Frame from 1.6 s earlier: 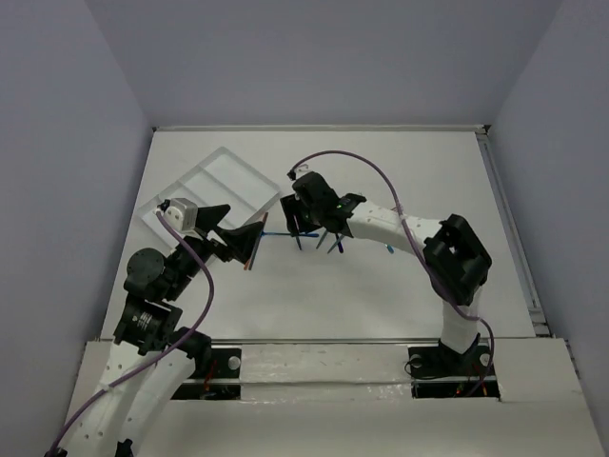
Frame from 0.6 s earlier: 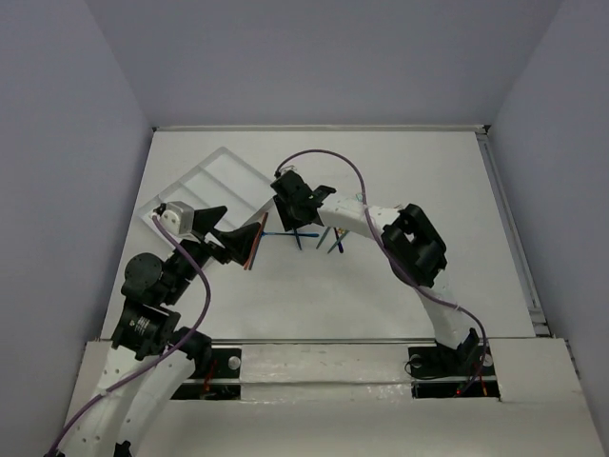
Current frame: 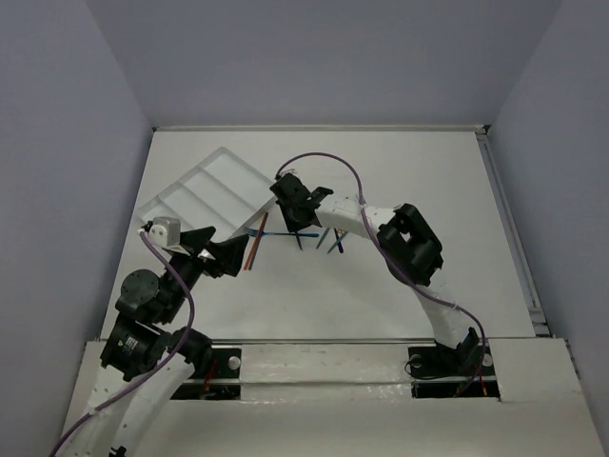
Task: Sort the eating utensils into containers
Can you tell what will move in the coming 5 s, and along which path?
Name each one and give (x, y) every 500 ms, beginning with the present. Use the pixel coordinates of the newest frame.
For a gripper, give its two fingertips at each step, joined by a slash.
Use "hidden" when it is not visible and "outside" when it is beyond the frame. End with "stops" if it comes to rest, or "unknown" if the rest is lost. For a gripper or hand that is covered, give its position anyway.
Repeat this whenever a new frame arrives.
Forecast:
dark blue knife: (293, 225) (288, 218) (282, 219) (274, 239) (271, 248) (274, 246) (280, 243) (279, 233) (244, 210) (204, 204) (198, 208)
left gripper: (215, 228)/(249, 235) (215, 233)/(248, 240) (214, 235)/(247, 243) (211, 229)/(245, 239) (209, 227)/(244, 237) (209, 227)/(243, 239) (209, 227)/(243, 239) (204, 227)/(238, 236) (184, 230)/(220, 226) (168, 234)/(204, 222) (170, 233)/(205, 222)
right gripper: (291, 231)/(301, 228) (287, 223)/(295, 221) (281, 222)/(288, 221) (273, 241)/(282, 239) (262, 263)/(277, 259) (268, 257)/(279, 254) (277, 251)/(284, 249) (278, 243)/(285, 241) (251, 228)/(257, 226) (213, 221)/(218, 219) (206, 222)/(212, 221)

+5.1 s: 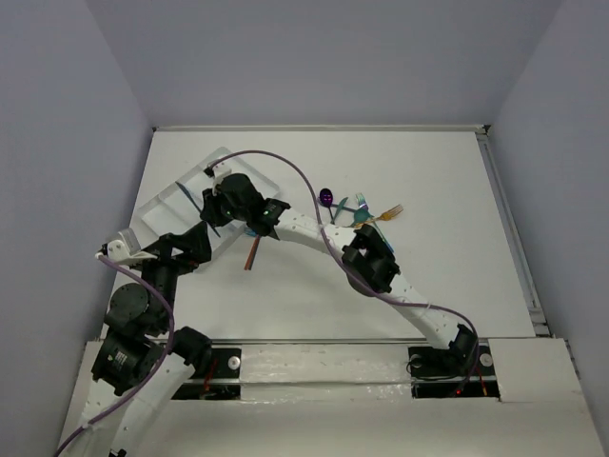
dark blue knife: (197, 208) (198, 217) (199, 224) stops
teal knife: (332, 223) (332, 223) (332, 223) (332, 223) (331, 223) (314, 218) (267, 201) (209, 200) (199, 212) (203, 220) (204, 220)
right gripper: (206, 222)/(211, 220) (235, 221)/(244, 221) (277, 226)/(290, 226) (322, 236)/(335, 238) (324, 237)/(332, 238) (312, 234)/(318, 234) (273, 224)/(279, 224) (219, 217)/(224, 216) (204, 219)/(213, 220) (220, 222)/(231, 228) (238, 231)/(248, 236)

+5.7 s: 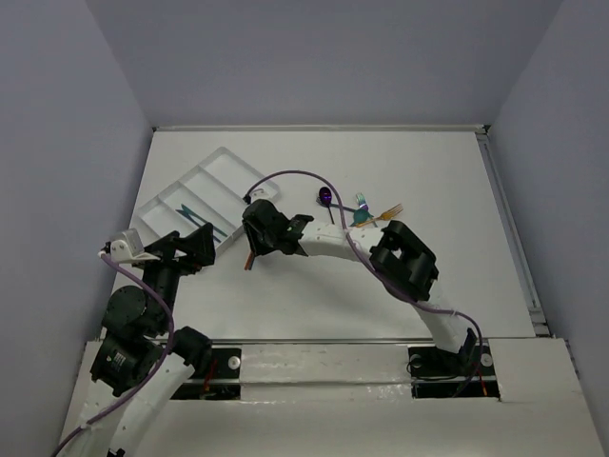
right gripper: (253, 254)/(265, 251) (254, 258)/(264, 254) (254, 259)/(262, 255) (253, 259)/(261, 255) (253, 259)/(261, 255) (253, 259)/(261, 255) (252, 258)/(260, 254) (253, 258)/(260, 255) (257, 255)/(263, 254) (266, 249)/(272, 248) (274, 243)/(280, 242)

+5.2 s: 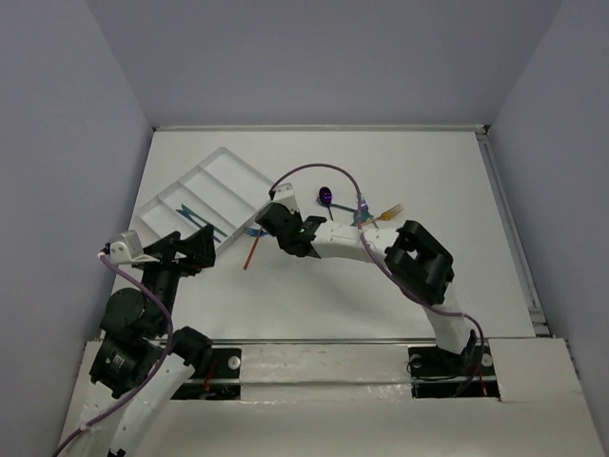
dark teal chopstick: hidden (193, 215) (179, 224) (183, 238) (187, 243) stops
orange chopstick: (256, 241) (256, 241) (256, 241) (256, 241) (256, 241) (256, 241) (256, 241) hidden hidden hidden (182, 228)
left gripper: (178, 231)/(212, 224) (157, 236)/(194, 223) (147, 237)/(186, 223) (147, 237)/(186, 223) (148, 237)/(187, 223) (149, 237)/(189, 223) stops
right gripper: (278, 241)/(284, 240) (218, 233)/(223, 231) (194, 241)/(199, 238) (190, 247)/(200, 245) (210, 246)/(222, 244) (234, 248)/(246, 246) (243, 259)/(255, 256) (249, 253)/(257, 252) (254, 247)/(260, 246) (230, 246)/(235, 244) (205, 244)/(210, 242)

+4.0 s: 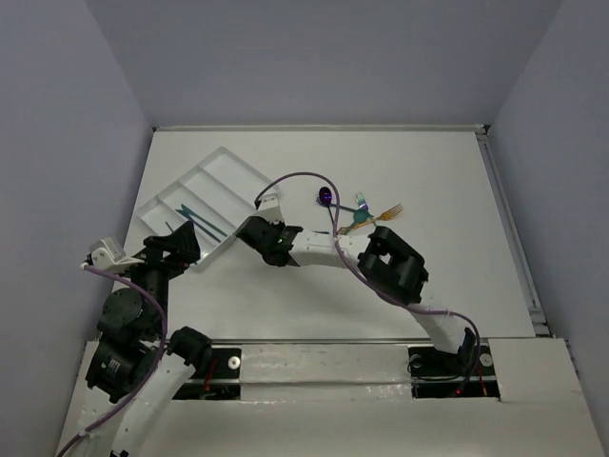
orange chopstick: hidden hidden (182, 228) (183, 229) (185, 234) (188, 238) stops
purple metallic spoon: (332, 218) (332, 218) (332, 218) (332, 218) (332, 218) (332, 218) (332, 217) (331, 215) (329, 210) (308, 195) (244, 184)
right gripper: (256, 248)/(262, 247) (231, 246)/(237, 244) (207, 244)/(212, 242) (214, 243)/(220, 241) (261, 241)/(270, 240) (307, 240)/(320, 239) (329, 235)/(342, 235) (329, 229)/(339, 229) (329, 222)/(335, 222) (310, 209)/(316, 209) (249, 195)/(254, 194)

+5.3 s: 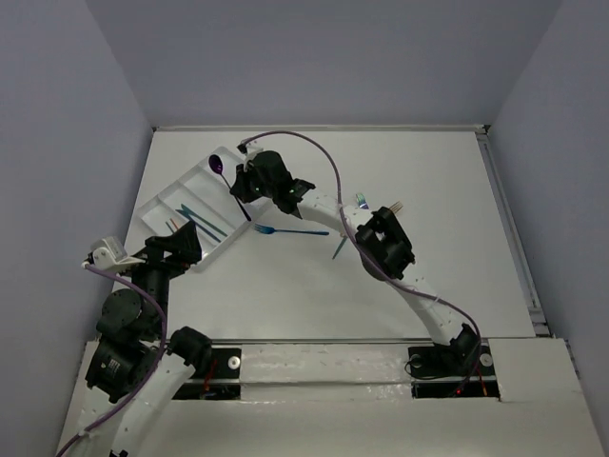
purple metallic spoon: (229, 186) (224, 189) (220, 198) (218, 204) stops
left gripper: (152, 237)/(194, 221) (153, 237)/(195, 222) (153, 237)/(195, 222) (157, 237)/(195, 223) (162, 239)/(194, 226) stops
right gripper: (234, 196)/(239, 194) (228, 199)/(233, 197) (232, 203)/(240, 207) (261, 212)/(271, 217) (317, 237)/(328, 240) (332, 250)/(342, 254) (332, 247)/(338, 250) (333, 245)/(339, 248) (334, 242)/(340, 246) (334, 245)/(342, 250) (335, 249)/(344, 255)

